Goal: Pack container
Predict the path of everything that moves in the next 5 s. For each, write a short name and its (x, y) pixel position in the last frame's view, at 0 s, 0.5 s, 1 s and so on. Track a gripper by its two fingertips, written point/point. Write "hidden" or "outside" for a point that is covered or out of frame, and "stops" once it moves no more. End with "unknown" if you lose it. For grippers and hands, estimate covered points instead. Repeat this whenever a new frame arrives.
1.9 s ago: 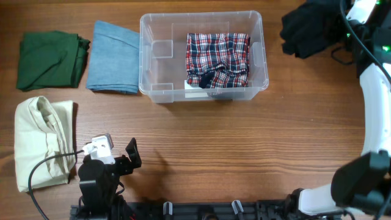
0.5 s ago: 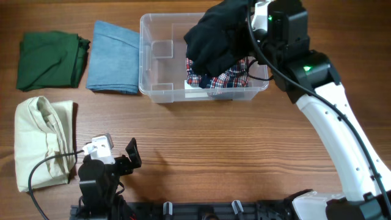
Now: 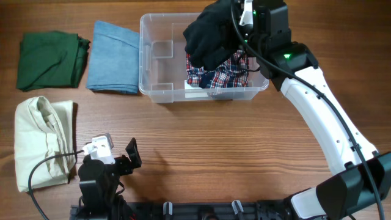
black folded garment: (215, 34) (215, 44) (217, 53) (223, 56) (228, 57) stops
robot's right gripper: (219, 24)/(223, 24) (216, 35)/(220, 35) (228, 47)/(232, 47) (237, 55)/(255, 56) (245, 52)/(253, 52) (244, 60)/(244, 60) (240, 62)/(244, 61) (238, 41)/(254, 39) (239, 46)/(254, 44) (233, 52)/(250, 49) (230, 38)/(260, 34)

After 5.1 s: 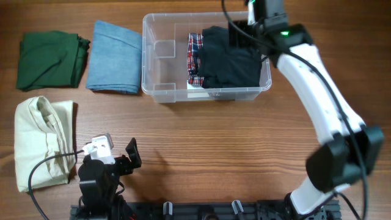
robot's left gripper: (105, 145)/(134, 139) (105, 145)/(134, 139) (105, 145)/(133, 139) (111, 134)/(135, 127) (124, 131)/(144, 126) (116, 119)/(142, 106) (71, 128)/(104, 115) (39, 138)/(74, 124) (41, 132)/(74, 124) (42, 125)/(72, 117) (61, 113)/(90, 108)
robot's right gripper: (233, 26)/(265, 22) (294, 14)/(327, 22) (321, 18)/(351, 33) stops

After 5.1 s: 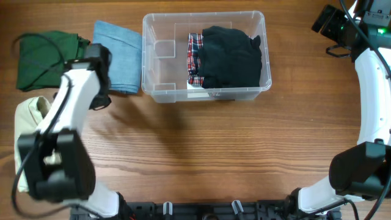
robot's left gripper: (62, 113)/(92, 104) (53, 125)/(74, 100) (54, 140)/(75, 115) (58, 143)/(86, 127) (46, 144)/(75, 132) (47, 133)/(77, 128) (50, 128)/(79, 128) (44, 131)/(72, 133) (45, 135)/(72, 133) (46, 139)/(73, 134) (41, 142)/(68, 134)

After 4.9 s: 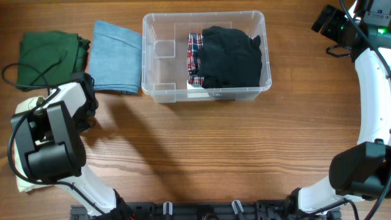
cream folded garment: (44, 143) (44, 143) (45, 143) (46, 130) (51, 111) (60, 89) (89, 56) (131, 29) (162, 28) (177, 34) (176, 35)
robot's left gripper: (42, 142)/(69, 134) (47, 143)/(66, 135) (61, 142)/(62, 142) (60, 136)/(61, 136) (55, 108)/(55, 108) (57, 97)/(58, 97) (86, 57)/(86, 57) (131, 21)/(132, 21) (156, 6)/(156, 6) (169, 17)/(169, 17) (172, 23)/(172, 23)

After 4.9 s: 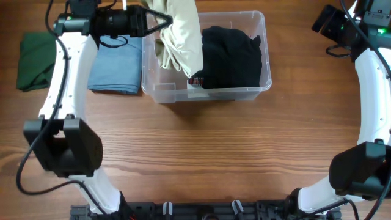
cream folded garment: (177, 34) (176, 38) (175, 41) (174, 43) (173, 42) (172, 42) (172, 43) (172, 43) stops
robot's left gripper: (171, 20)/(171, 20) (174, 31)/(174, 31) (173, 40)/(173, 40) (167, 45)/(169, 43) (164, 41)/(167, 40) (156, 35)/(161, 34) (152, 31)/(156, 30) (181, 33)/(184, 33) (177, 39)/(177, 39) (176, 49)/(176, 49) (176, 59)/(176, 59)

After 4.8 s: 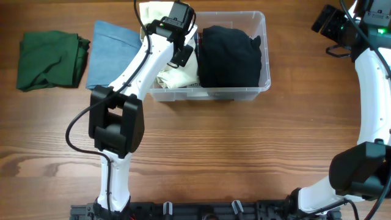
robot's left gripper: (176, 54)/(176, 54) (176, 63)/(176, 63) (179, 61)/(179, 61) (174, 38)/(180, 42) (162, 30)/(165, 31) (161, 32)/(161, 32) (165, 38)/(165, 38) (168, 42)/(168, 42) (170, 45)/(170, 45) (176, 62)/(176, 62) (175, 71)/(175, 71)

